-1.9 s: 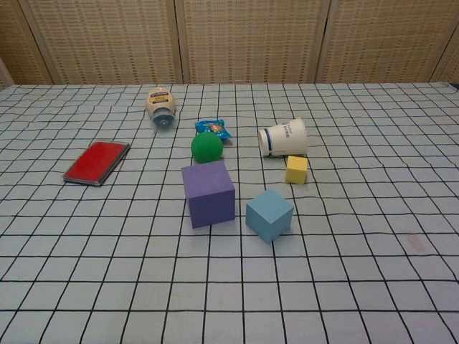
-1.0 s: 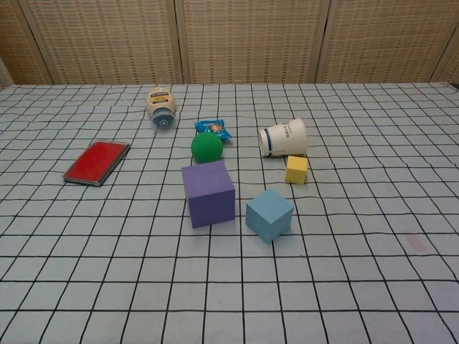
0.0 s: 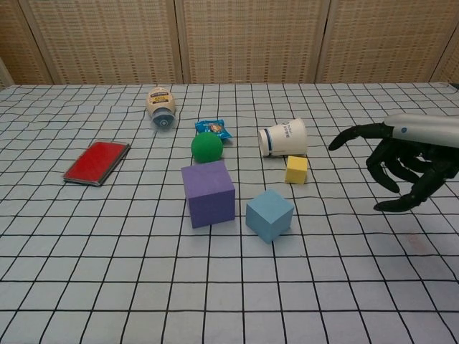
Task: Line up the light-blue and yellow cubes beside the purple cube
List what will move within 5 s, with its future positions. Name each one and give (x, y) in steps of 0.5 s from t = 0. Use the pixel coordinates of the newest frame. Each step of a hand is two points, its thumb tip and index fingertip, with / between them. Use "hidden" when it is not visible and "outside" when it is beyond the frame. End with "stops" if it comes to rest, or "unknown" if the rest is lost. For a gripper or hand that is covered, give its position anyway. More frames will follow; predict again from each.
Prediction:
light-blue cube: (270, 215) (270, 215) (270, 215) (270, 215) (272, 220) (275, 208) (264, 187) (251, 180) (246, 183) (245, 188) (246, 190)
five-fingered robot hand: (374, 208)/(330, 148) (341, 218)/(301, 160) (317, 219)/(286, 172) (295, 221)/(271, 184) (290, 223)/(273, 193) (291, 211)/(278, 183) (277, 190)/(269, 163) (262, 183)/(257, 157) (256, 186)/(252, 161) (256, 190)/(251, 165) (260, 191)/(252, 165)

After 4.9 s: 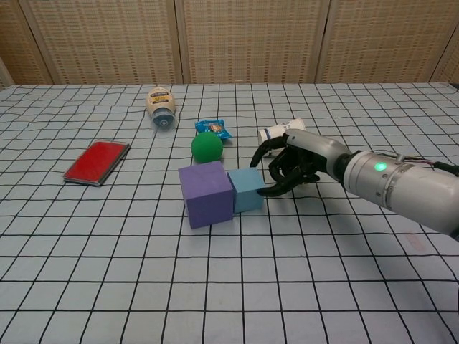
light-blue cube: (246, 190) (244, 190) (244, 191) (243, 191) (239, 192) (235, 194) stops
five-fingered robot hand: (258, 192)/(252, 167) (265, 188)/(254, 158) (282, 185)/(264, 170) (285, 186)/(263, 180) (282, 187)/(256, 178) (289, 181)/(263, 166) (328, 167)/(312, 130) (318, 184)/(306, 155) (311, 182)/(302, 158) (307, 182)/(299, 158) (303, 181)/(303, 163)

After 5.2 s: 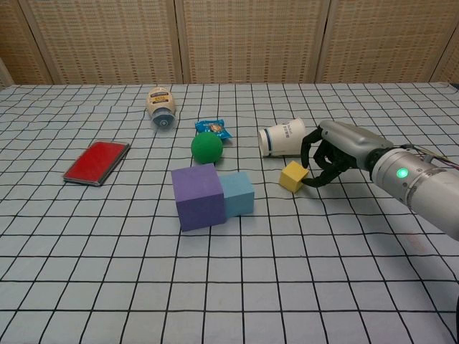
yellow cube: (293, 176) (291, 177) (289, 178) (286, 178) (285, 178) (286, 179) (285, 179) (278, 177) (268, 183) (264, 187) (260, 188)
five-fingered robot hand: (302, 181)/(306, 166) (302, 182)/(303, 167) (299, 182)/(299, 166) (294, 182)/(297, 168) (291, 181)/(293, 165) (290, 181)/(281, 150) (289, 186)/(285, 163) (280, 183)/(280, 162) (269, 188)/(270, 168) (264, 193)/(265, 172) (260, 194)/(261, 173)

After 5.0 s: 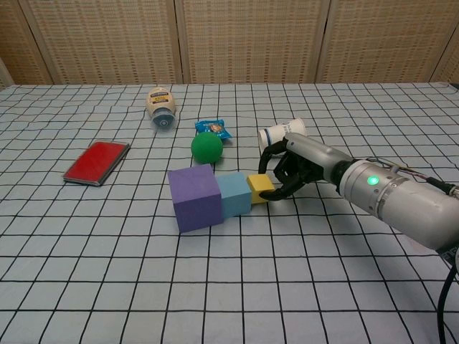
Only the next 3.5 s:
yellow cube: (260, 188) (257, 191) (256, 191) (256, 191) (253, 193) stops
five-fingered robot hand: (260, 194)/(261, 173) (262, 195)/(255, 167) (269, 186)/(258, 157) (290, 182)/(268, 175) (288, 187)/(264, 185) (291, 183)/(265, 177) (370, 149)/(350, 134) (458, 125)/(451, 105)

